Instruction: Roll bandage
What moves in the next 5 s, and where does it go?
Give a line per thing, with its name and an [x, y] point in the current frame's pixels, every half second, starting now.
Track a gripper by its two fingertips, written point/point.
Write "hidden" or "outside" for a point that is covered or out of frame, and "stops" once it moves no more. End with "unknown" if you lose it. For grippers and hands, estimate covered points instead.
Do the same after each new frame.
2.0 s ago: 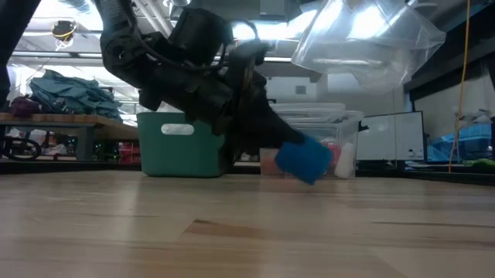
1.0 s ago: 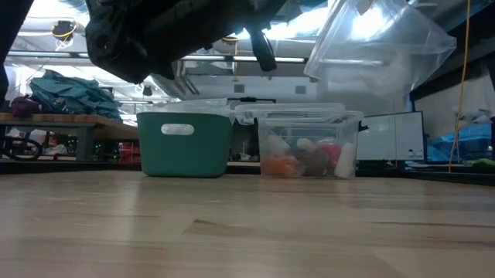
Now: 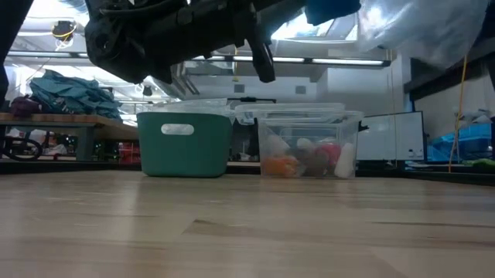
clear plastic bag: [422, 22] [420, 26] [418, 31] [414, 35] [409, 38] [411, 38] [428, 22] [443, 1] [436, 8] [430, 23] [426, 31]

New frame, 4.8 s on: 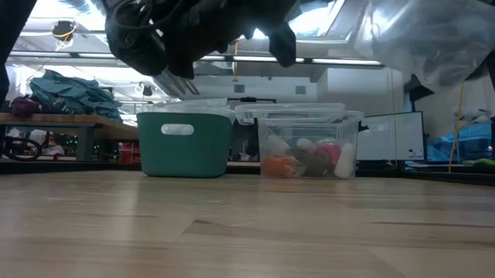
blue bandage roll: [336, 0] [339, 0] hidden [340, 0] [342, 0] hidden [346, 0] hidden hidden [343, 0] [342, 0]
clear plastic bag: [426, 32] [427, 28] [428, 27] [436, 20] [444, 7] [443, 7] [432, 22] [427, 28] [428, 29] stops

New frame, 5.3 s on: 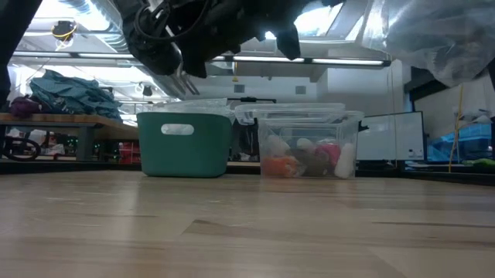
clear plastic bag: [432, 30] [444, 19] [447, 10] [445, 11] [441, 15] [442, 24] [434, 31] [429, 35] [427, 36] [427, 35] [429, 32]

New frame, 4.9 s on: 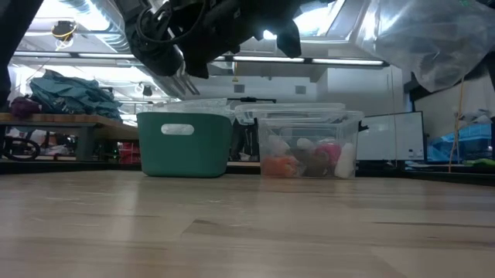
blue bandage roll: [336, 0] [336, 0] [336, 0] hidden hidden [347, 14] [340, 65] [350, 104] [360, 143] [366, 167] [365, 168]
clear plastic bag: [428, 34] [434, 23] [440, 13] [441, 8] [437, 11] [433, 18] [430, 15] [427, 16] [424, 17] [421, 17] [419, 14]
robot's left gripper: outside outside outside outside outside outside [331, 54]/[331, 54] [323, 103]/[325, 86] [334, 79]/[334, 50] [326, 104]/[330, 70] [341, 22]/outside

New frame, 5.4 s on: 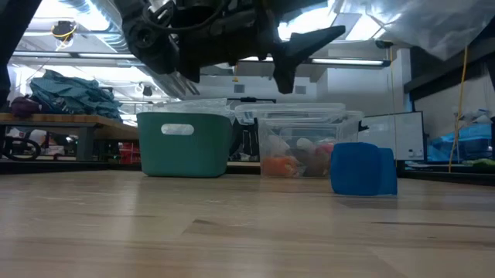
clear plastic bag: [418, 12] [416, 18] [415, 19] [415, 18] [415, 17] [413, 18] [414, 16] [417, 11] [415, 5] [388, 0] [368, 1]
robot's left gripper: [345, 24]/outside [348, 14]/outside [348, 10]/outside [348, 11]/outside [348, 14]/outside [347, 5]/outside [348, 8]/outside [348, 17]/outside [350, 7]/outside [349, 20]/outside [345, 2]/outside

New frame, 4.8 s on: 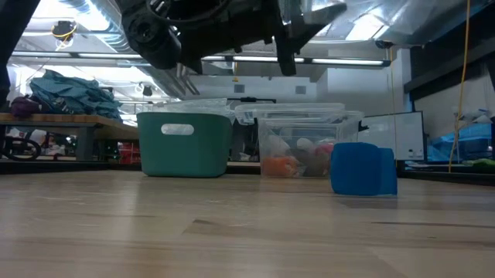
clear plastic bag: [370, 0] [367, 3] [367, 11] [368, 22] [364, 33] [380, 41] [409, 45] [406, 38] [397, 19] [388, 5] [385, 5]
robot's left gripper: [347, 4]/outside [343, 5]/outside [344, 3]/outside [342, 5]/outside [333, 17]/outside [328, 31]/[322, 4] [327, 34]/[318, 6] [334, 81]/[328, 58] [340, 98]/[334, 93] [343, 103]/[336, 103] [349, 134]/[342, 137]

